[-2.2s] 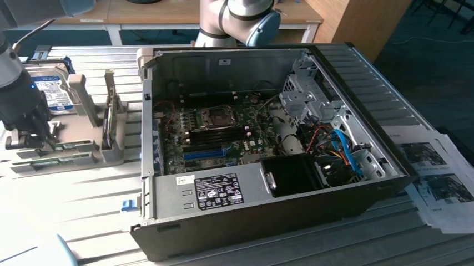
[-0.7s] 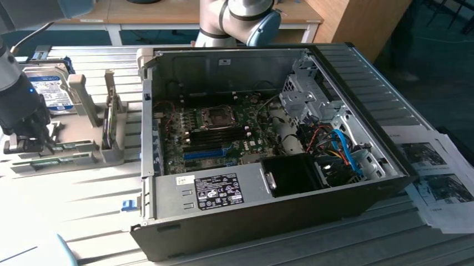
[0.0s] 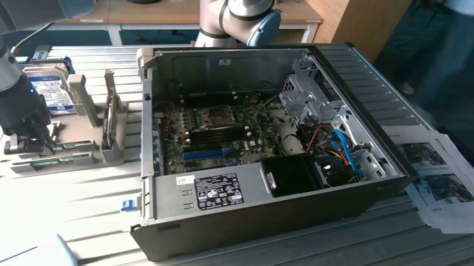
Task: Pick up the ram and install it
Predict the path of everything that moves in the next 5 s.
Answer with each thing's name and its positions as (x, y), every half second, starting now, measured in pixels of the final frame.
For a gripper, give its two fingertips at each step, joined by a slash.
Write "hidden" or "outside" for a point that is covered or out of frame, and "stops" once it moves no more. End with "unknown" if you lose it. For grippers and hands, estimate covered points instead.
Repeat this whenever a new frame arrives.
gripper: (67, 146)/(66, 151) (72, 145)/(70, 151) (76, 145)/(75, 151) (76, 145)/(75, 151) (77, 146)/(76, 152) (78, 148)/(76, 153) stops

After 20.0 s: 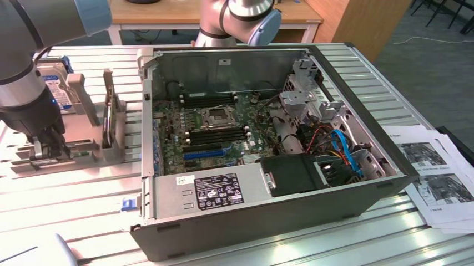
green RAM stick: (53, 160) (52, 159) (52, 159) (51, 158) (50, 157) (49, 157) (48, 156) (47, 155) (46, 154) stops
gripper: (80, 154)/(80, 155) (80, 154)/(80, 154) (80, 153)/(80, 154) (80, 153)/(79, 154) (79, 152)/(79, 153) (79, 152)/(79, 153) (78, 151)/(78, 152) (77, 150)/(77, 150) (77, 148)/(77, 149) stops

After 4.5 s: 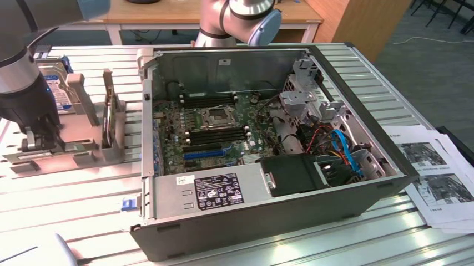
green RAM stick: (45, 153) (44, 151) (43, 149) (41, 147) (40, 146) (39, 143) (37, 141) (36, 139) (34, 137) (33, 135) (31, 133)
gripper: (76, 147)/(76, 148) (75, 146)/(75, 147) (74, 144)/(74, 145) (73, 142)/(73, 143) (72, 140)/(72, 141) (71, 138)/(71, 139) (70, 136)/(70, 137) (69, 134)/(68, 134) (68, 132)/(68, 132) (67, 129)/(67, 130) (66, 127)/(66, 128)

